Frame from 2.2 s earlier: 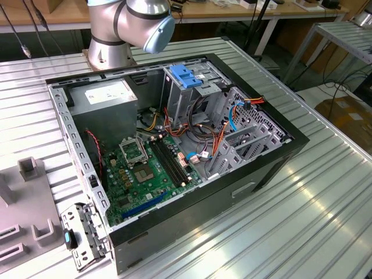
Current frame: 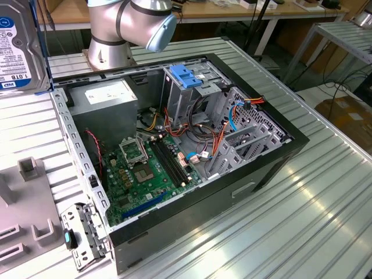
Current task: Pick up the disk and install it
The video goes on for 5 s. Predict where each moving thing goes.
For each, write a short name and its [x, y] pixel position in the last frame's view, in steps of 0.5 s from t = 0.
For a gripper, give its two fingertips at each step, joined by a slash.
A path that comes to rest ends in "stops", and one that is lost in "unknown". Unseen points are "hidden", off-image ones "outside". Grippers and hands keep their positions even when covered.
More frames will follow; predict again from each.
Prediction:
hard disk in blue caddy: [1, 42] [3, 42] [7, 41] [12, 41] [16, 41] [16, 41] [19, 41] [25, 41] [32, 41] [38, 42] [45, 42]
gripper: outside outside outside outside outside outside outside outside outside/[1, 31] [11, 19]/[15, 30] [23, 18]/[27, 29]

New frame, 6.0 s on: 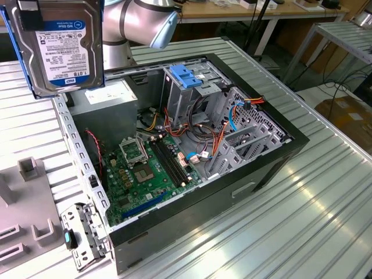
hard disk in blue caddy: [59, 42] [69, 43] [78, 43] [86, 42] [86, 42] [86, 42] [86, 42] [86, 42] [86, 42] [90, 42] [100, 42]
gripper: [34, 21]/[39, 33] [46, 22]/[51, 33] [58, 22]/[63, 33] [64, 22]/[70, 33] [65, 22]/[70, 33] [65, 22]/[70, 33] [65, 22]/[70, 33] [65, 22]/[70, 33] [65, 22]/[70, 33] [66, 22]/[72, 33] [83, 21]/[89, 32]

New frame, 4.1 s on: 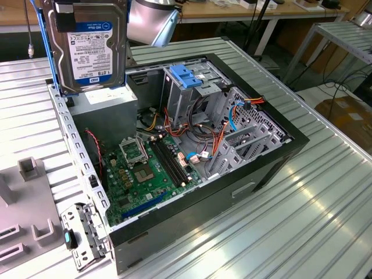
hard disk in blue caddy: [86, 42] [92, 42] [103, 42] [116, 42] [116, 42] [116, 42] [116, 42] [117, 43] [118, 44] [119, 46] [120, 47]
gripper: [65, 22]/[70, 33] [68, 22]/[74, 33] [89, 21]/[96, 31] [97, 21]/[103, 31] [97, 21]/[104, 31] [97, 21]/[104, 31] [97, 21]/[104, 31] [98, 22]/[105, 32] [99, 24]/[106, 34] [100, 26]/[107, 36] [101, 27]/[108, 37]

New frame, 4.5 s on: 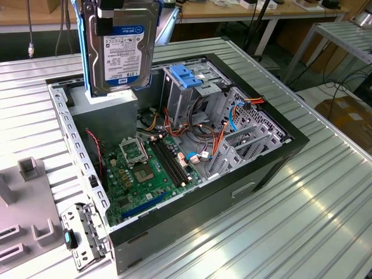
hard disk in blue caddy: [119, 46] [120, 47] [121, 48] [122, 49] [123, 50] [123, 51] [124, 52] [124, 52] stops
gripper: [100, 26]/[107, 36] [101, 27]/[108, 37] [102, 28]/[109, 38] [103, 29]/[110, 40] [103, 30]/[110, 41] [104, 31]/[111, 41] [104, 31]/[111, 42] [105, 32]/[112, 43] stops

